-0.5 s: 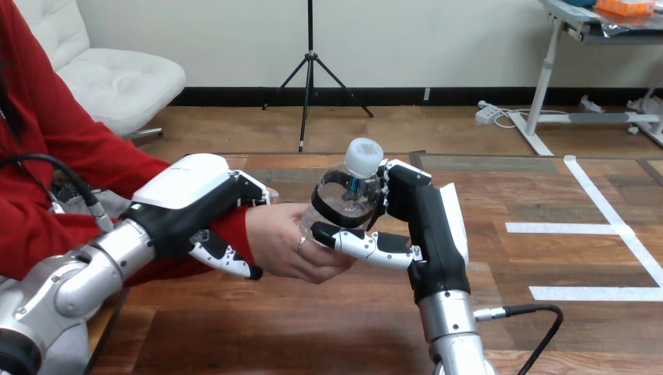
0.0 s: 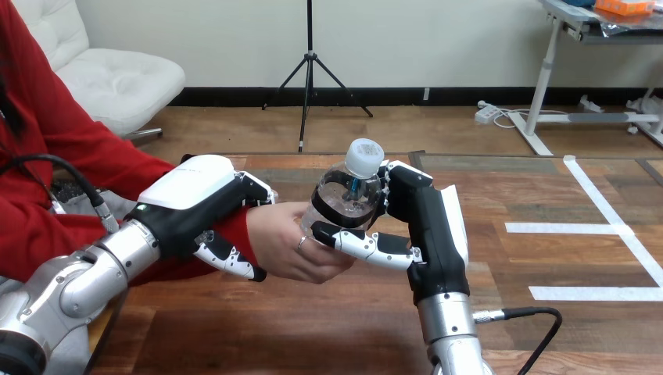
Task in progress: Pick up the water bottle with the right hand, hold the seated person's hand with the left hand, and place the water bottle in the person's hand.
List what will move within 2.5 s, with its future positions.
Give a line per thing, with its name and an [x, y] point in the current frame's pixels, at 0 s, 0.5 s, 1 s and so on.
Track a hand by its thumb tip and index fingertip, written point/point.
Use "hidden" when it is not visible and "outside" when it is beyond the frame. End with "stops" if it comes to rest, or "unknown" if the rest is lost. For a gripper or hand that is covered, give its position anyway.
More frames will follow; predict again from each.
left robot hand: [261, 276]/[273, 203] [260, 279]/[271, 206] [259, 281]/[270, 208] [260, 281]/[271, 205] [267, 281]/[275, 189] [274, 281]/[279, 173]
right robot hand: [314, 229]/[369, 173] [311, 230]/[366, 174] [310, 232]/[365, 176] [310, 231]/[365, 172] [314, 223]/[367, 151] [317, 215]/[368, 130]

